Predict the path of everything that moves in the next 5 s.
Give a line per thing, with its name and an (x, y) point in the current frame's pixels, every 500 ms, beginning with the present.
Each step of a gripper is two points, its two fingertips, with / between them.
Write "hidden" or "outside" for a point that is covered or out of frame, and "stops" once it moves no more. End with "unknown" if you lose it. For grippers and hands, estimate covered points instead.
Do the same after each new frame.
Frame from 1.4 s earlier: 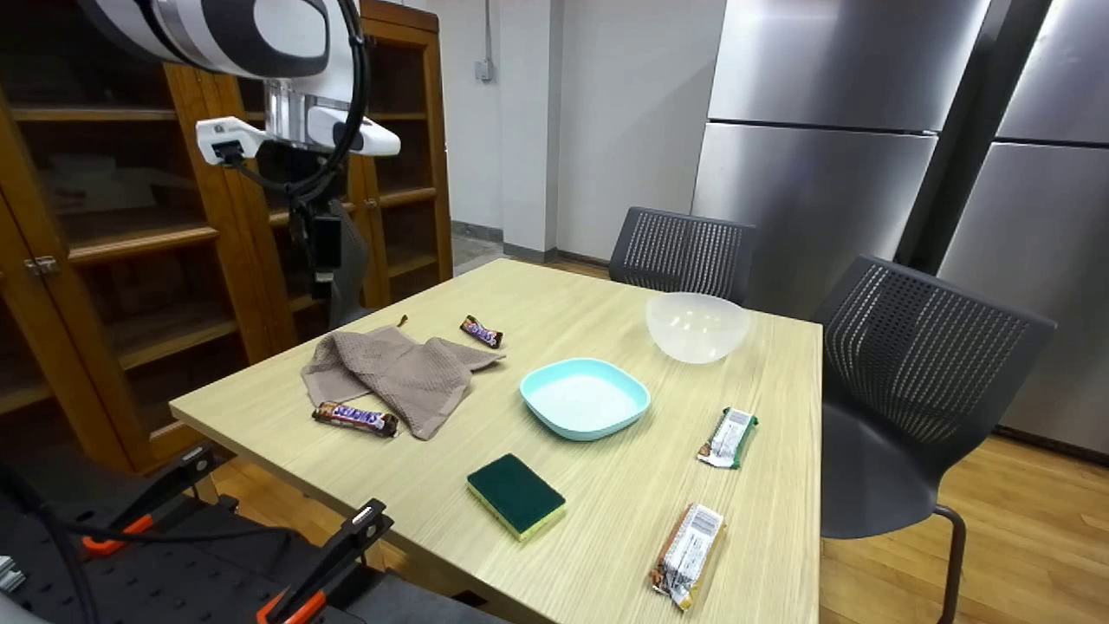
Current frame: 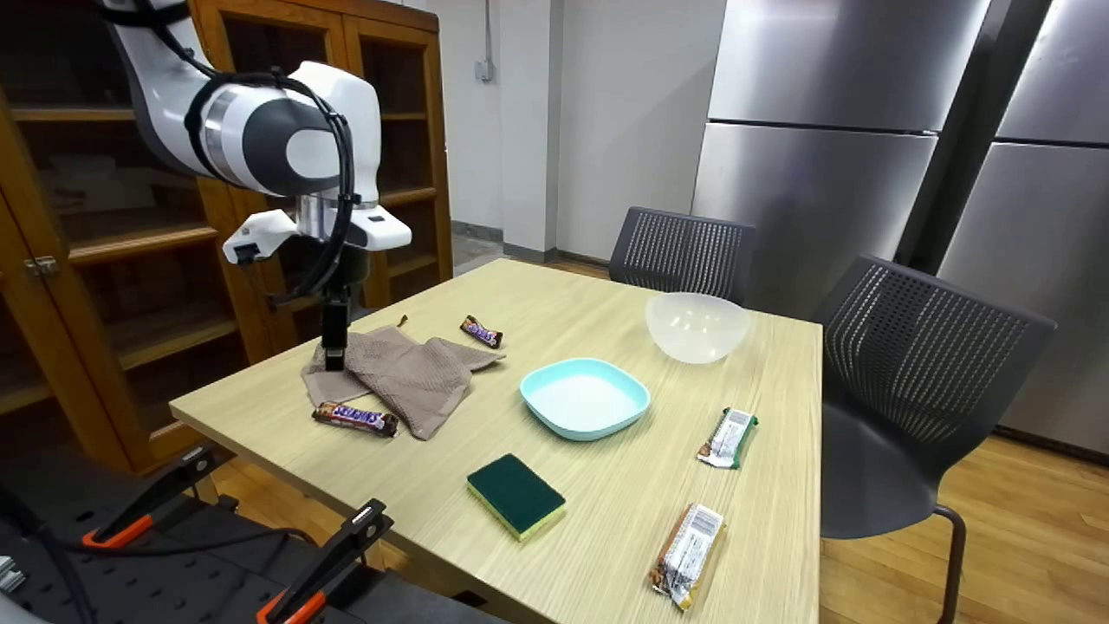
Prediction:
long Snickers bar: (355, 419) (355, 419) (355, 419) (355, 418) (356, 404) (357, 401) (376, 374) (423, 342) (476, 328) (526, 320) (564, 338)
gripper: (338, 367)/(336, 338) (340, 406)/(344, 375) (341, 428)/(348, 397) (348, 427)/(354, 403) (353, 413)/(355, 405) (348, 418)/(350, 412) (367, 383)/(369, 378) (417, 352)/(420, 348) (471, 336)/(473, 332) (520, 323)/(524, 320) (557, 343)/(562, 340)

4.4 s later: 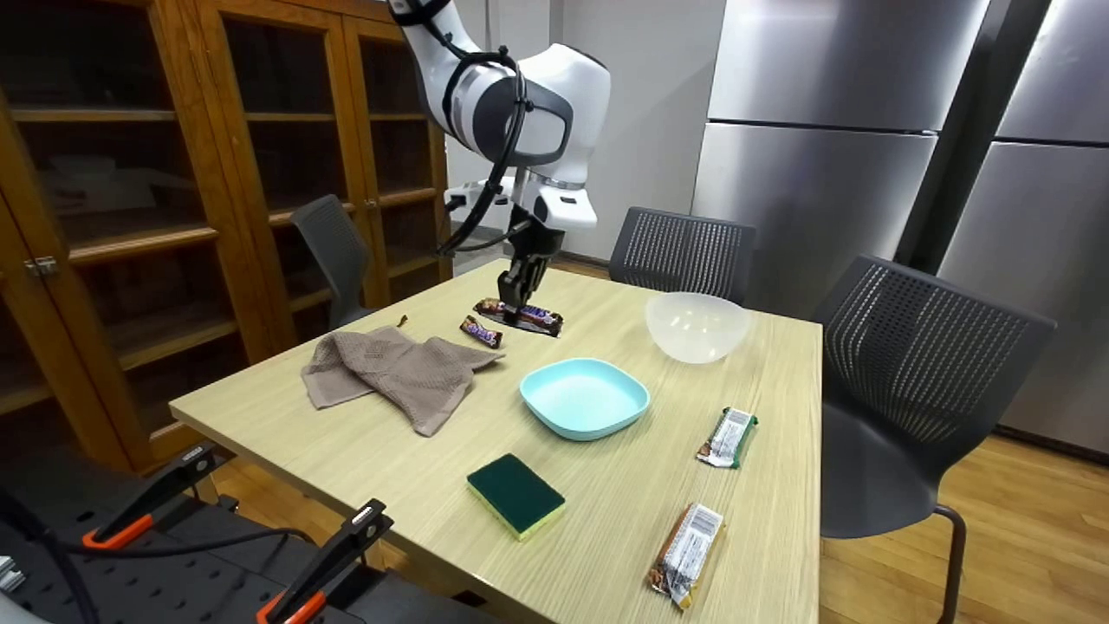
long Snickers bar: (518, 317) (559, 333) (581, 356) (586, 367) (589, 377) (591, 387) stops
gripper: (511, 324)/(514, 320) (552, 337)/(556, 334) (573, 360)/(578, 358) (582, 374)/(590, 371) (565, 356)/(593, 347) (535, 330)/(567, 318) (497, 314)/(526, 301) (485, 315)/(512, 303) (485, 315)/(512, 302) (485, 316)/(512, 303) (475, 330)/(502, 316)

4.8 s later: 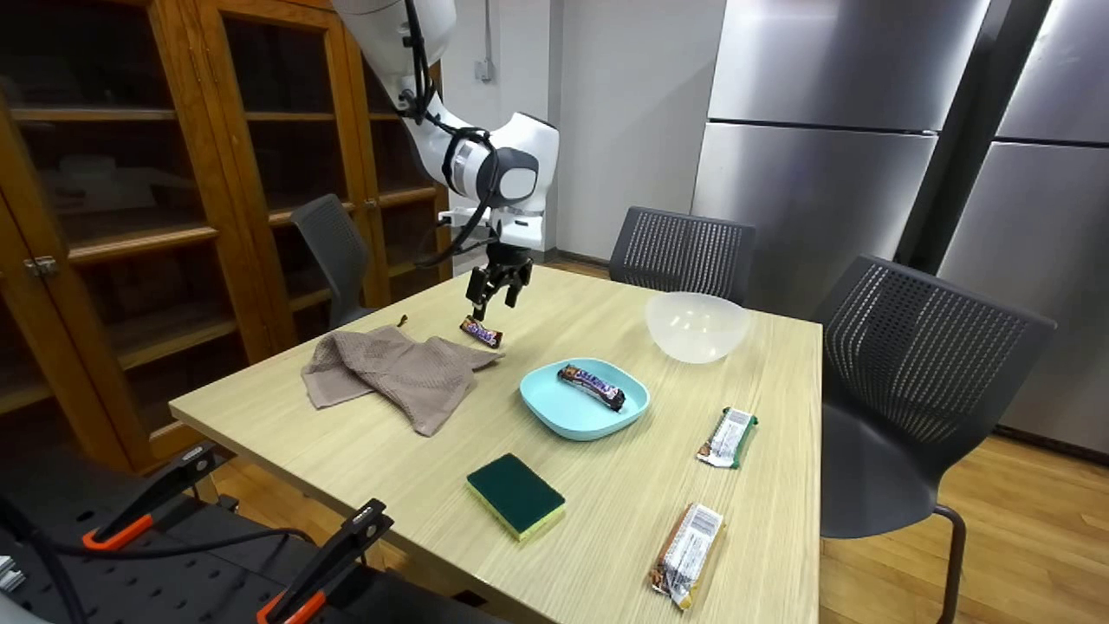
short Snickers bar: (482, 331) (482, 331) (482, 331) (481, 331) (481, 331) (486, 327) (497, 320) (508, 326) (528, 339) (551, 357) (561, 375)
gripper: (481, 321)/(508, 307) (470, 343)/(496, 328) (476, 344)/(503, 328) (486, 347)/(502, 338) (492, 347)/(500, 342) (497, 340)/(505, 336) (508, 334)/(516, 330) (514, 343)/(523, 338) (545, 353)/(554, 349) (568, 380)/(578, 375) (577, 395)/(587, 390)

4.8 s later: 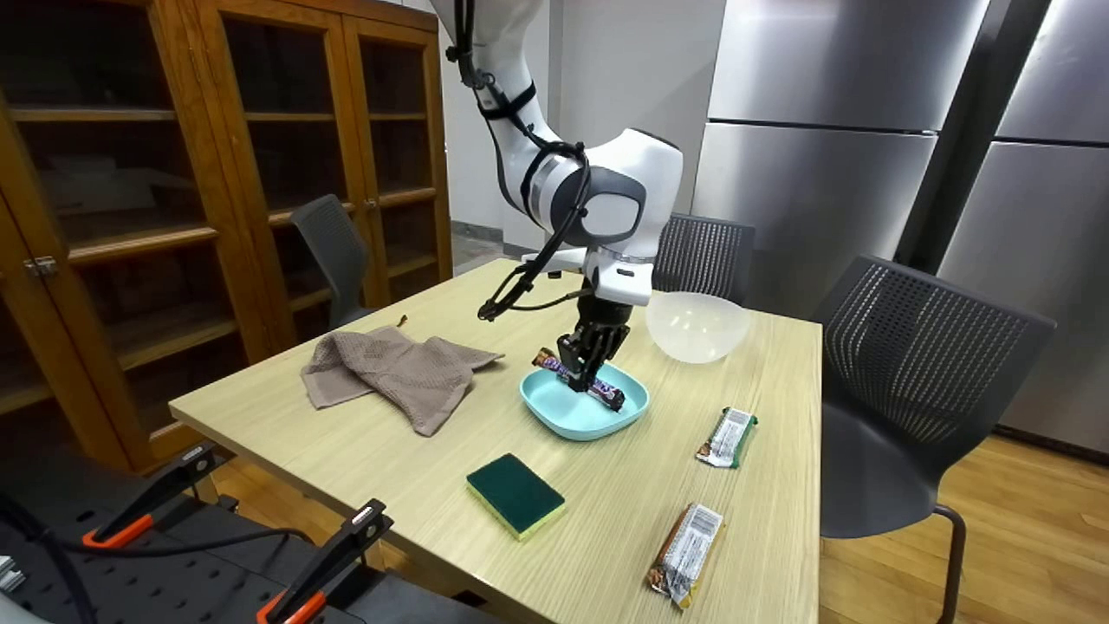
short Snickers bar: (560, 367) (564, 385) (568, 403) stops
gripper: (575, 391)/(585, 386) (577, 399)/(589, 393) (571, 400)/(603, 384) (587, 406)/(625, 388) (628, 413)/(661, 391) (660, 424)/(681, 398) (661, 424)/(681, 398) (660, 425)/(680, 399) (698, 404)/(693, 377) (767, 398)/(732, 374) (785, 405)/(739, 384)

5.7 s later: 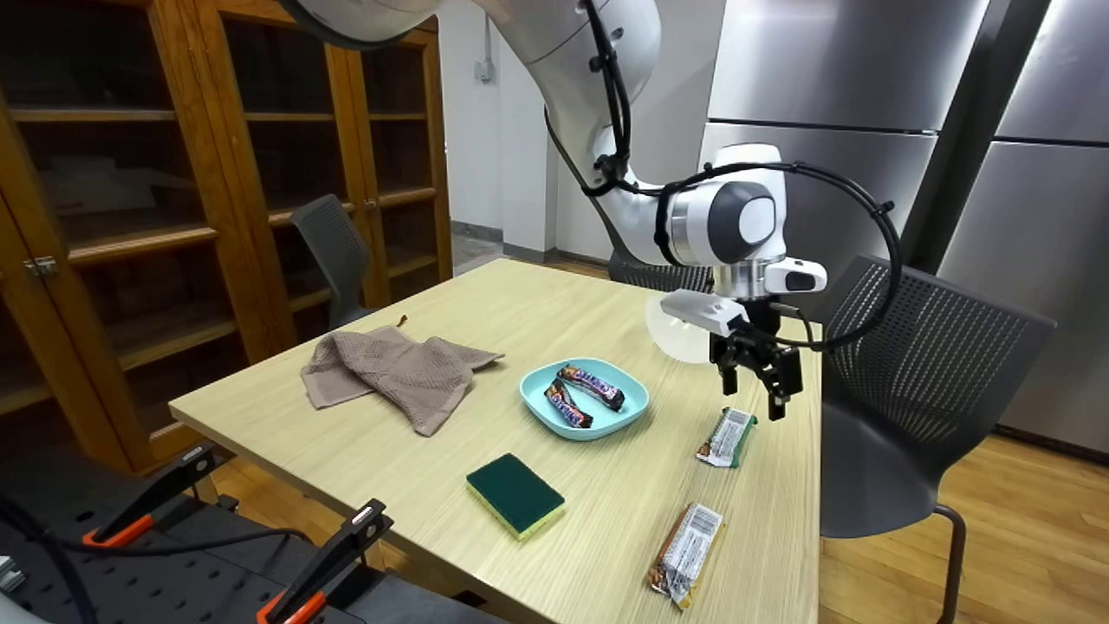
green and white snack bar: (728, 439) (728, 439) (728, 439) (728, 439) (726, 438) (711, 427) (697, 417) (671, 410) (640, 403) (617, 395) (602, 392)
gripper: (779, 419)/(732, 398) (778, 433)/(725, 413) (775, 441)/(717, 423) (768, 447)/(718, 433) (753, 444)/(732, 438) (752, 442)/(730, 436) (726, 422)/(705, 416) (691, 410)/(670, 403) (659, 405)/(639, 398) (632, 389)/(611, 388) (606, 386)/(586, 391)

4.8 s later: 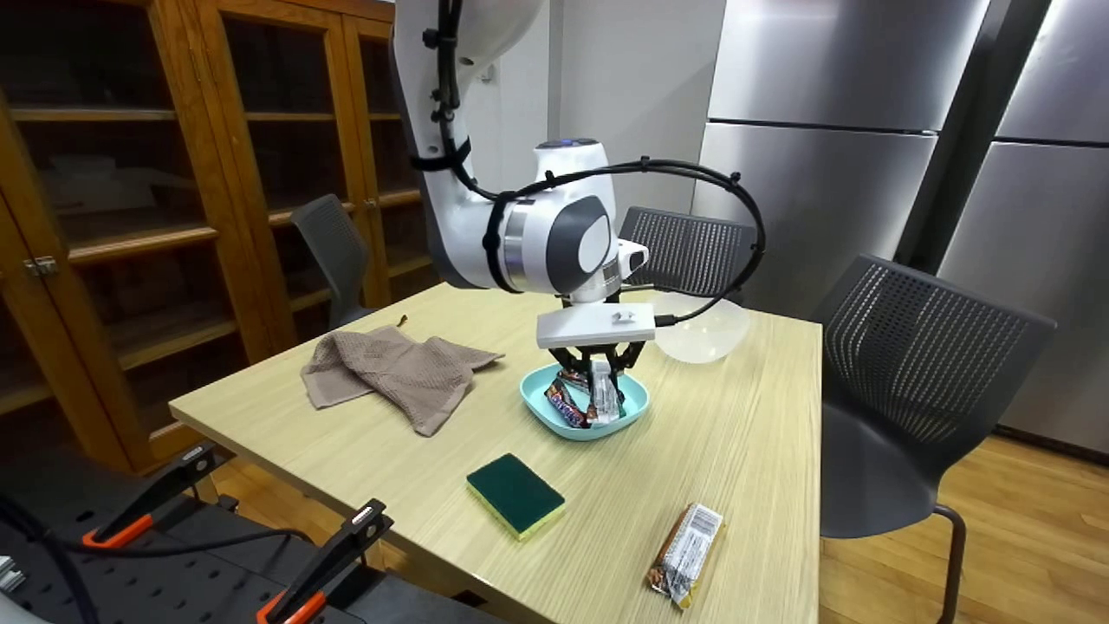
gripper: (613, 387)/(592, 390) (600, 387)/(582, 394) (602, 385)/(585, 395) (602, 383)/(587, 394) (595, 383)/(580, 393) (604, 372)/(572, 393) (626, 378)/(577, 399) (665, 388)/(604, 397) (689, 426)/(622, 415) (715, 478)/(649, 443) (727, 517)/(662, 470)

